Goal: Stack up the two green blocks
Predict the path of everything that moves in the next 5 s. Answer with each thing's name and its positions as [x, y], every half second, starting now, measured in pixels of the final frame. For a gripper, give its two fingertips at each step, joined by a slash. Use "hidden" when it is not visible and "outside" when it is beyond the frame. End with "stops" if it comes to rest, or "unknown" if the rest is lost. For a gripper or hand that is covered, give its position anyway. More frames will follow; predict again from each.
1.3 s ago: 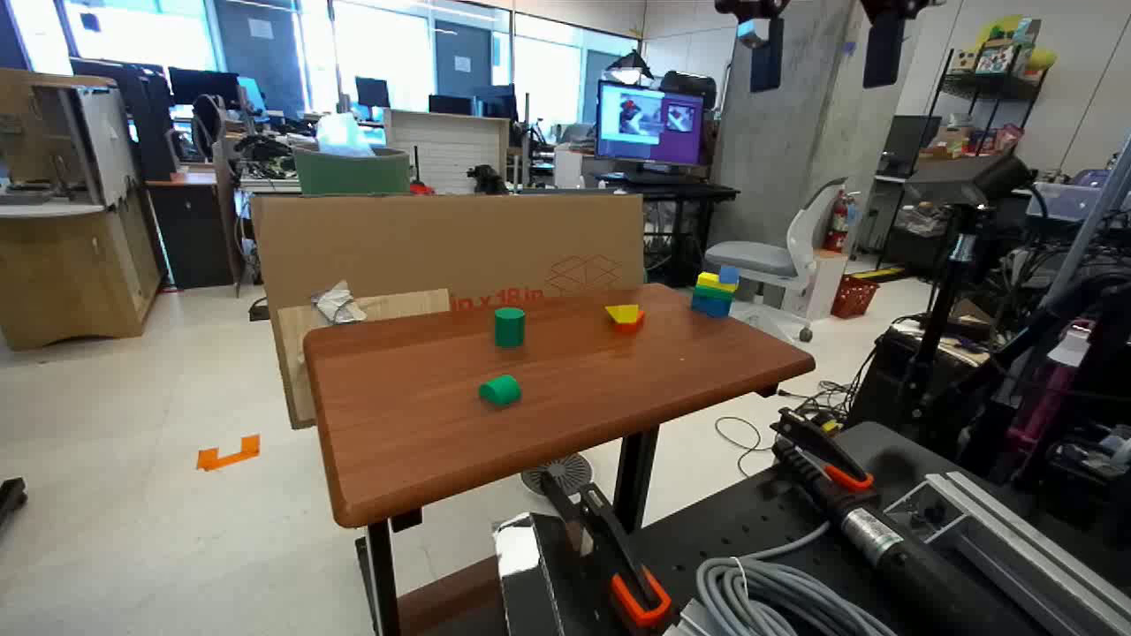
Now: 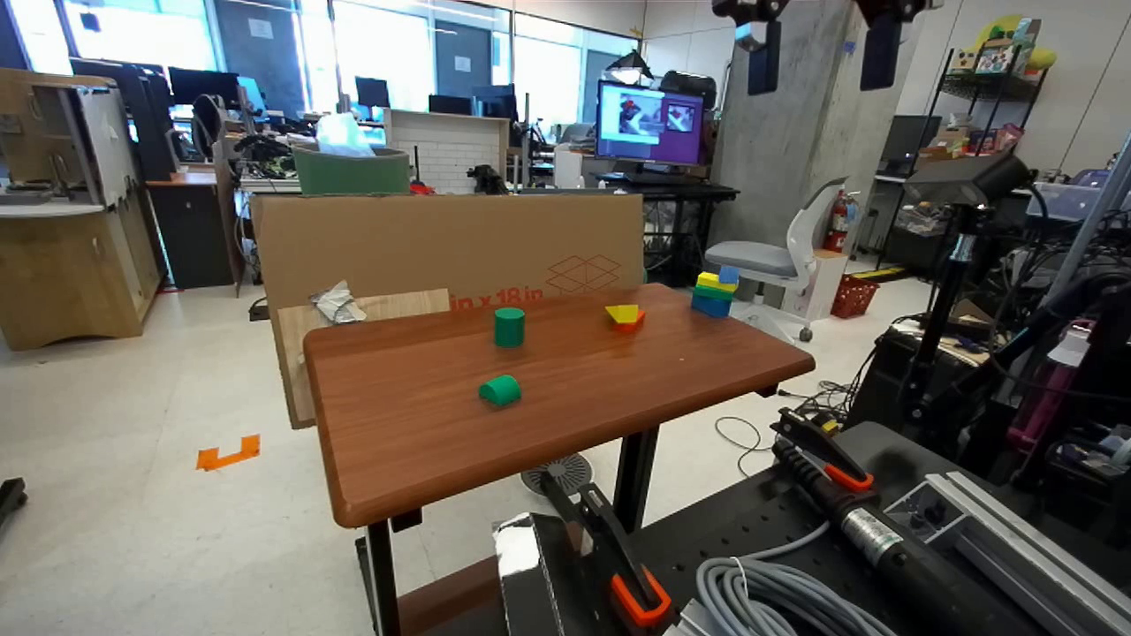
green half-cylinder block: [500, 390] [500, 390] [500, 390] [500, 390] [500, 390] [500, 390] [500, 390] [502, 390] [503, 390] [498, 299] [505, 264]
gripper: [874, 88]/[769, 94] [744, 154]/[655, 157] [648, 260]/[568, 275] [608, 300]/[552, 335] [570, 329]/[520, 369] [541, 336]/[490, 373] [531, 358]/[480, 397] [523, 378]/[489, 405] [519, 387]/[502, 401] [509, 300]/[488, 309] [527, 246]/[504, 251]

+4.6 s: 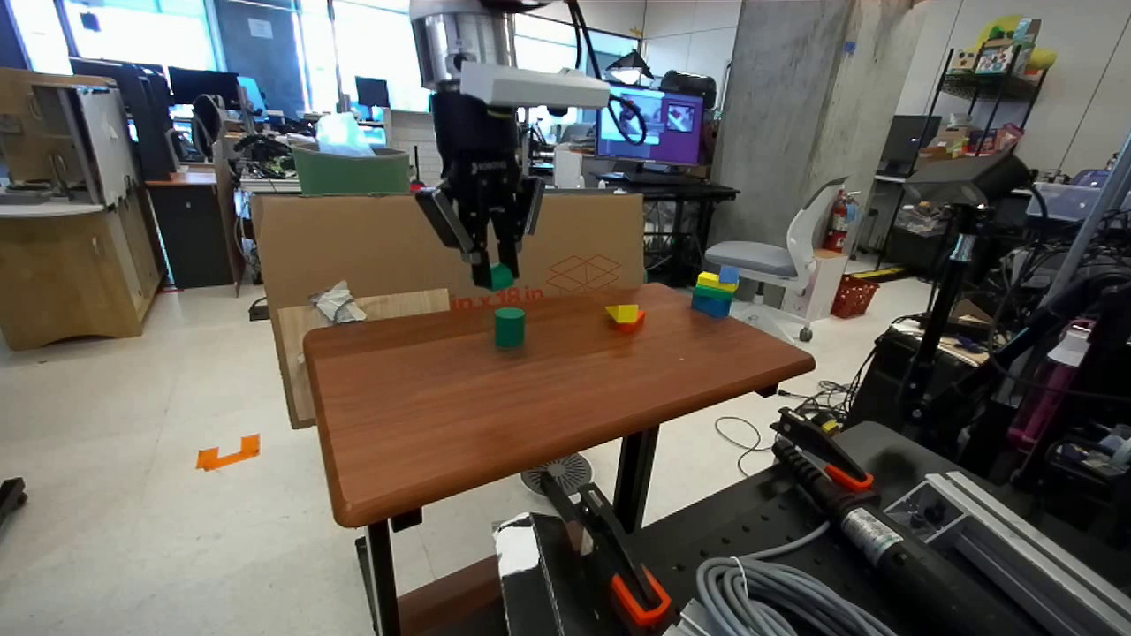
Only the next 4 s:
green half-cylinder block: [497, 277] [507, 261] [514, 265] [516, 287] [516, 291] [512, 302] stops
gripper: [510, 279]/[488, 286] [529, 246]/[506, 252] [523, 267]/[501, 273] [530, 288]/[507, 294] [531, 292]/[508, 298] [526, 301]/[503, 307] [522, 305]/[500, 311] [526, 298]/[473, 312] [520, 244]/[448, 257]

